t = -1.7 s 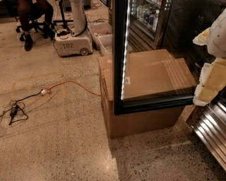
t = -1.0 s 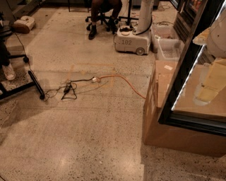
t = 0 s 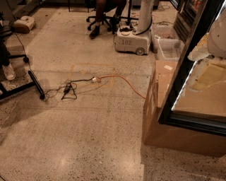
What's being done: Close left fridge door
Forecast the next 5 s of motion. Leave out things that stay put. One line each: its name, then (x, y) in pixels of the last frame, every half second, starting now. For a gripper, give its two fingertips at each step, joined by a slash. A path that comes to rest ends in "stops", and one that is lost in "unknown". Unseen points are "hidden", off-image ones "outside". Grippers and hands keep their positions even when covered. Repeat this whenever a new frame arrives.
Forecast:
steel-framed glass fridge door: (201, 78) (201, 78) (203, 82) (205, 93) (207, 110) (208, 122) stops
robot gripper: (189, 58)/(188, 88) (189, 66)/(189, 77) (189, 69)/(189, 74) (189, 70)/(189, 75) (189, 70)/(190, 75) (186, 70)/(187, 75) (176, 69)/(178, 74) (164, 73)/(165, 78) (157, 81)/(159, 85) (148, 90)/(150, 95) (147, 81)/(149, 86)

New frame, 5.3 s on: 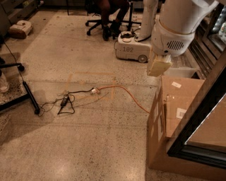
steel-framed glass fridge door: (208, 122) (208, 122) (208, 122) (208, 122) (208, 122) (208, 122) (208, 122) (202, 111) (184, 80) stops
robot gripper: (148, 70)/(150, 75) (147, 70)/(149, 74) (146, 70)/(147, 74) (146, 68)/(147, 72) (149, 64)/(150, 68) (145, 66)/(145, 70) (140, 73)/(141, 77) (140, 62)/(141, 66) (139, 63)/(139, 66) (136, 64)/(137, 67) (123, 71)/(124, 75)

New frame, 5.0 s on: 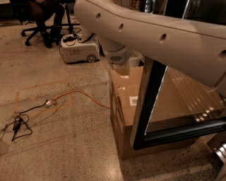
steel-framed glass fridge door: (183, 80) (170, 73) (171, 73) (174, 75) (177, 77) (186, 101) (189, 101) (177, 87) (139, 72) (114, 62) (114, 62)
robot gripper: (123, 71)/(124, 75) (118, 71)/(119, 74) (119, 74)/(119, 77) (121, 79)/(121, 83) (123, 83)/(124, 87) (131, 101)/(132, 105) (135, 107)/(136, 112) (135, 107)/(137, 112) (134, 107)/(135, 112) (133, 107)/(134, 112) (135, 107)/(137, 111)

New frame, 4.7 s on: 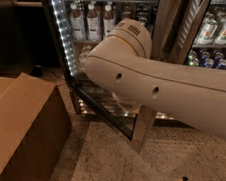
steel-framed glass fridge door: (113, 63) (115, 61) (119, 59) (123, 59) (125, 65) (128, 70) (124, 72) (117, 73) (111, 74) (108, 72) (108, 70)

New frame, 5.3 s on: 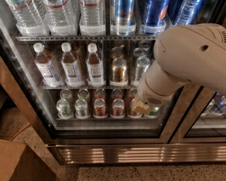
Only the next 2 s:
steel-framed glass fridge door: (108, 70) (108, 70) (108, 70) (107, 68) (105, 62)
robot gripper: (133, 107)/(136, 111) (133, 107)/(136, 114) (133, 107)/(134, 123) (136, 104)/(133, 135) (137, 104)/(134, 134)

